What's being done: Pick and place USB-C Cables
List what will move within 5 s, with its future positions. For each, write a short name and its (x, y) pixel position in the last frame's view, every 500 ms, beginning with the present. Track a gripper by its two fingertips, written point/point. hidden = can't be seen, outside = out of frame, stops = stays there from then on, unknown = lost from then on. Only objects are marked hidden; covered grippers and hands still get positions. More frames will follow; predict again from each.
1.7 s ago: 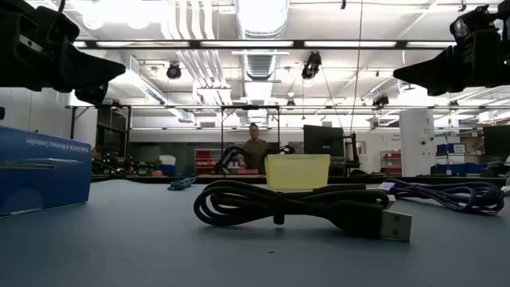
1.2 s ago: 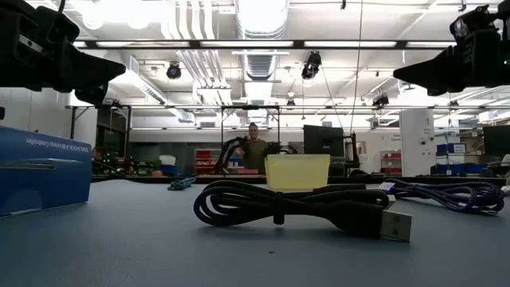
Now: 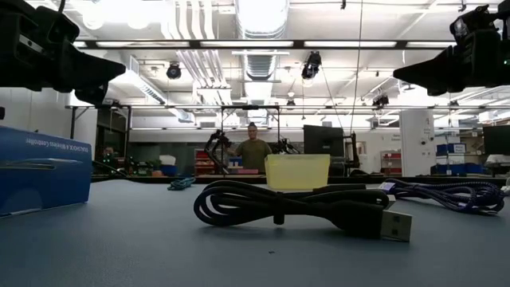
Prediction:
robot's left gripper: (122, 78)/(122, 78) (122, 76)/(122, 76) (123, 31)/(122, 31) (130, 31)/(130, 30) (156, 61)/(156, 61) (196, 84)/(196, 83) (216, 109)/(216, 109) (199, 126)/(199, 126) (184, 160)/(184, 160) (185, 160)/(187, 160) (181, 160)/(194, 159)
robot's right gripper: (398, 81)/(398, 81) (398, 81)/(398, 81) (399, 79)/(399, 79) (399, 63)/(399, 63) (412, 15)/(412, 15) (412, 9)/(412, 9) (412, 12)/(412, 12) (409, 29)/(409, 29) (408, 35)/(408, 35) stops

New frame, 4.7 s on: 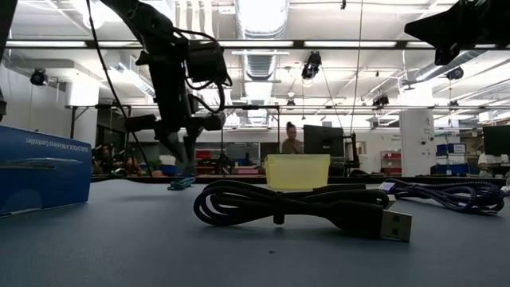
teal coiled cable: (182, 183) (182, 183) (181, 183) (182, 183) (184, 183) (187, 170) (226, 138) (258, 101) (277, 81) (289, 81) (302, 89)
robot's left gripper: (182, 160)/(190, 160) (181, 162)/(194, 162) (179, 182)/(192, 183) (184, 185)/(190, 186) (186, 184)/(187, 185) (199, 167)/(200, 167) (232, 135)/(233, 135) (268, 95)/(270, 94) (276, 79)/(278, 77) (291, 78)/(292, 76) (304, 82)/(305, 80)

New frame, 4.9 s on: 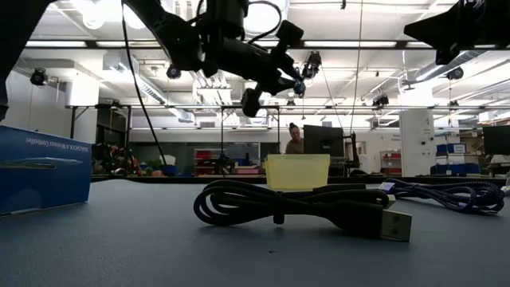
teal coiled cable: (300, 86) (310, 100) (310, 115) (304, 125) (299, 131) (297, 134) (297, 134) (297, 136) (297, 141) (295, 146) (293, 148)
robot's left gripper: (301, 81)/(302, 79) (312, 90)/(313, 89) (309, 111)/(310, 110) (304, 117)/(306, 116) (298, 125)/(299, 123) (297, 125)/(298, 124) (297, 126)/(298, 124) (297, 126)/(298, 125) (295, 131)/(297, 130) (294, 137)/(295, 136) (293, 139)/(295, 138)

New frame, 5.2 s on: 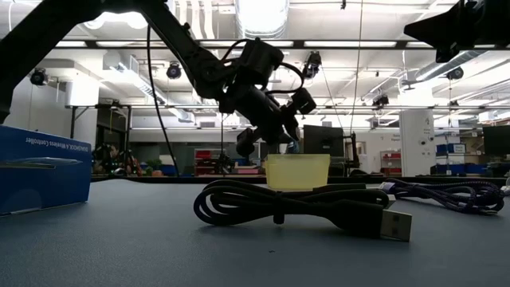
teal coiled cable: (292, 148) (292, 150) (305, 183) stops
robot's left gripper: (293, 139)/(295, 138) (292, 140)/(296, 137) (291, 140)/(297, 136) (300, 123)/(305, 119) (304, 45)/(309, 42) (261, 15)/(264, 12) (231, 18)/(233, 16) (217, 31)/(220, 30) (209, 54)/(211, 55) (195, 58)/(194, 57) (178, 24)/(177, 21)
robot's right gripper: (408, 36)/(408, 36) (408, 36)/(408, 36) (408, 36)/(408, 36) (408, 34)/(408, 34) (410, 24)/(410, 24) (390, 39)/(390, 39) (378, 46)/(378, 46) (353, 46)/(353, 46) (396, 110)/(396, 110) (405, 138)/(405, 138) (394, 135)/(397, 137)

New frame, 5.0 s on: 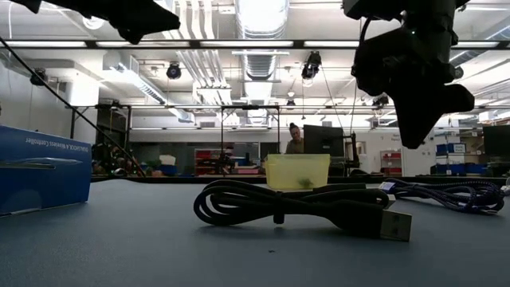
purple braided cable: (444, 196) (444, 196) (444, 196) (443, 196) (440, 195) (427, 183) (391, 161) (347, 138) (304, 116) (281, 99) (263, 82)
robot's left gripper: (178, 24)/(176, 20) (175, 29)/(174, 26) (175, 32)/(173, 29) (177, 38)/(175, 35) (178, 43)/(177, 40) stops
robot's right gripper: (393, 135)/(396, 138) (388, 151)/(409, 162) (374, 180)/(398, 188) (370, 195)/(391, 199) (374, 195)/(380, 196) (361, 179)/(363, 180) (334, 153)/(336, 154) (301, 126)/(303, 128) (269, 99)/(271, 101) (252, 79)/(254, 80) (242, 47)/(244, 49)

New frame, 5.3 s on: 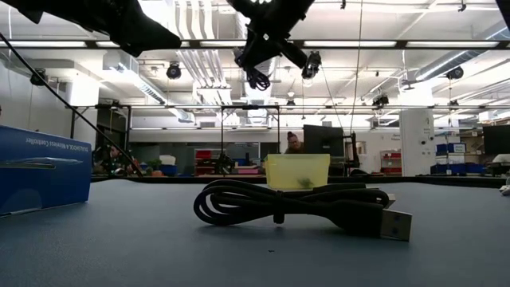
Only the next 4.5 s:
purple braided cable: (253, 73) (244, 76) (249, 94) (271, 109) (286, 114) (292, 120) (288, 132) (285, 144) (283, 148) (285, 151)
robot's right gripper: (245, 52)/(247, 53) (233, 51)/(235, 53) (244, 82)/(246, 83) (264, 101)/(266, 101) (283, 109)/(285, 110) (286, 119)/(288, 120) (279, 129)/(280, 129) (278, 137)/(279, 138) (276, 141)/(277, 142) (277, 144)/(279, 144)

